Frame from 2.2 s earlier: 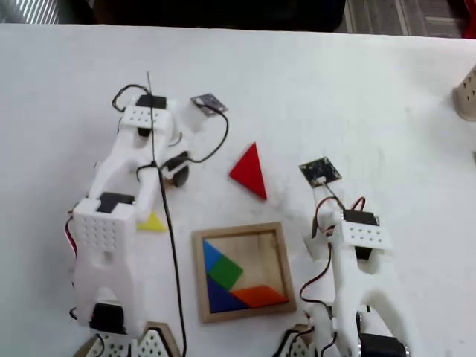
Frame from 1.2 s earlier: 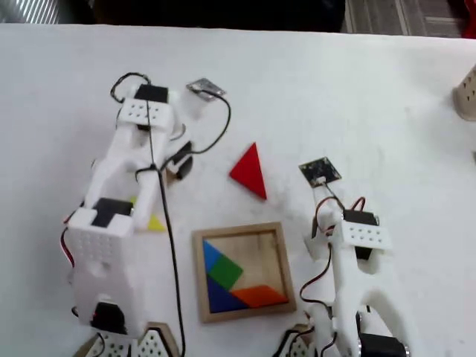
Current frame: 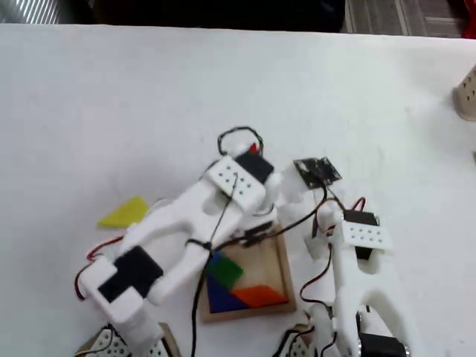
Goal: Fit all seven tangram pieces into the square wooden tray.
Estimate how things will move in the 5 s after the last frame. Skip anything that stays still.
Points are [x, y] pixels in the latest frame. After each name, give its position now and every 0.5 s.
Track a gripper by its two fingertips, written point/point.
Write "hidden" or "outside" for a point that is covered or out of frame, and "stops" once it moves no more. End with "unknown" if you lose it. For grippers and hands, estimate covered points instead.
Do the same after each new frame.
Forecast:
square wooden tray: [242, 271] [242, 271] [242, 271] [242, 271] [241, 270] [239, 268] [235, 264] [231, 261] [229, 262] [228, 265] [226, 268]
green square: [225, 272] [225, 272] [225, 272] [225, 272] [228, 270] [229, 269] [225, 265] [220, 262] [216, 263] [212, 265] [207, 268]
light blue triangle: [210, 255] [210, 255] [210, 255] [210, 255] hidden hidden hidden [200, 241] [198, 243] [196, 246] [194, 249]
dark blue triangle: [222, 298] [222, 298] [222, 298] [221, 298] [219, 296] [216, 294] [212, 290] [208, 287] [206, 289] [205, 293] [203, 296]
orange parallelogram: [259, 296] [259, 296] [259, 296] [258, 296] [256, 294] [254, 292] [249, 289] [245, 285] [243, 287] [242, 290] [241, 293]
left gripper: [234, 231]/[247, 245] [234, 237]/[247, 250] [234, 242]/[247, 254] [231, 247]/[245, 259] [217, 251]/[230, 263] [202, 251]/[214, 263] [181, 239]/[195, 249] [160, 228]/[176, 234] [152, 222]/[168, 227] [147, 217]/[163, 221] [141, 213]/[158, 215]
right gripper: [313, 257]/[324, 253] [313, 257]/[324, 253] [312, 257]/[323, 253] [306, 256]/[317, 252] [279, 252]/[289, 246] [254, 249]/[264, 242] [244, 258]/[253, 250] [233, 266]/[241, 257] [224, 269]/[232, 259] [216, 270]/[224, 259] [208, 271]/[216, 260]

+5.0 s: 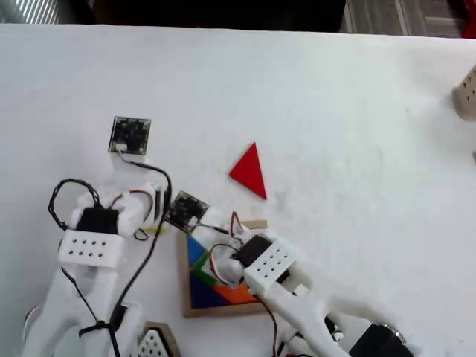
small brown triangle: hidden hidden [245, 254] [254, 258] [257, 260] [256, 261] hidden hidden hidden hidden hidden
right gripper: [208, 271]/[216, 260] [224, 260]/[233, 250] [240, 253]/[249, 244] [253, 261]/[262, 252] [264, 266]/[274, 258] [259, 270]/[268, 261] [247, 280]/[255, 270] [236, 289]/[243, 278] [234, 289]/[241, 278] [227, 299]/[233, 287] [233, 296]/[239, 285]

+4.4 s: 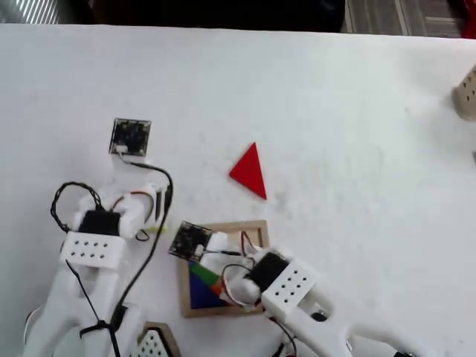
small brown triangle: hidden hidden hidden hidden [239, 268] [239, 268] [235, 274] [232, 276] [229, 278] stops
left gripper: [142, 213]/[158, 216] [142, 213]/[158, 216] [142, 213]/[158, 216] [142, 213]/[158, 216] [142, 213]/[158, 216] [144, 204]/[161, 206] [142, 201]/[159, 203] [133, 196]/[150, 197] [123, 192]/[141, 190] [114, 188]/[131, 185] [105, 186]/[122, 181]
right gripper: [225, 299]/[231, 288] [232, 297]/[238, 285] [239, 294]/[245, 283] [243, 289]/[249, 278] [237, 272]/[245, 263] [243, 263]/[251, 254] [242, 277]/[251, 267] [236, 282]/[244, 271] [229, 287]/[237, 276] [230, 283]/[238, 272] [236, 272]/[244, 262]

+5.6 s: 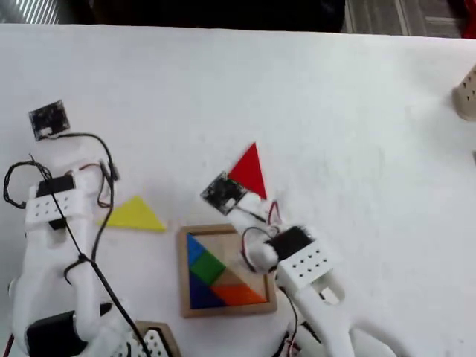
large yellow triangle: [134, 216] [134, 216] [134, 216] [134, 216] [134, 216] [133, 217] [132, 218] [129, 220] [143, 208] [167, 184] [155, 194]
left gripper: [94, 183]/[112, 177] [27, 208]/[40, 198] [23, 207]/[36, 196] [22, 208]/[35, 199] [22, 208]/[35, 199] [24, 209]/[36, 199] [29, 211]/[40, 199] [31, 211]/[42, 199] stops
right gripper: [243, 260]/[251, 251] [210, 241]/[219, 231] [138, 236]/[150, 220] [125, 236]/[141, 209] [121, 242]/[135, 207] [120, 241]/[132, 205] [121, 240]/[130, 207] [120, 238]/[126, 218] [134, 221]/[141, 205] [170, 183]/[180, 171] [157, 187]/[171, 170]

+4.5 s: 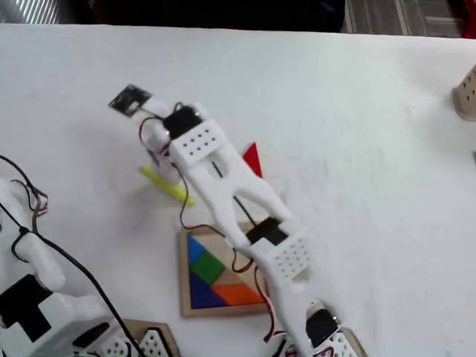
large yellow triangle: [167, 184] [155, 194] [150, 200] [149, 205] [147, 209] [144, 212] hidden [232, 196] [259, 216] [262, 239] [243, 252]
left gripper: [33, 210]/[44, 199] [33, 210]/[44, 199] [34, 210]/[45, 198] [35, 209]/[46, 198] [36, 208]/[47, 197] [37, 208]/[48, 197] [41, 207]/[53, 196] [52, 204]/[65, 194] [65, 201]/[78, 192] [75, 202]/[89, 194] [77, 202]/[91, 195]
right gripper: [170, 183]/[180, 171] [157, 187]/[171, 170] [150, 196]/[162, 176] [147, 210]/[153, 188] [144, 224]/[145, 199] [142, 228]/[142, 207] [162, 204]/[168, 191] [203, 193]/[214, 186] [248, 221]/[260, 214] [252, 250]/[262, 242] [236, 270]/[247, 252]

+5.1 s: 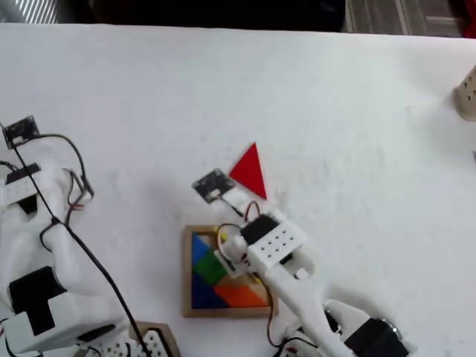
large yellow triangle: [239, 254] [241, 253] [242, 252] [244, 252] [250, 253] [253, 256] [251, 259] [250, 261] [249, 264] stops
right gripper: [233, 273]/[245, 253] [232, 266]/[245, 248] [231, 260]/[245, 243] [229, 252]/[246, 236] [232, 243]/[253, 224] [251, 248]/[261, 233] [250, 262]/[260, 246] [249, 275]/[258, 260] [246, 287]/[255, 273] [241, 291]/[249, 276] [240, 290]/[248, 276]

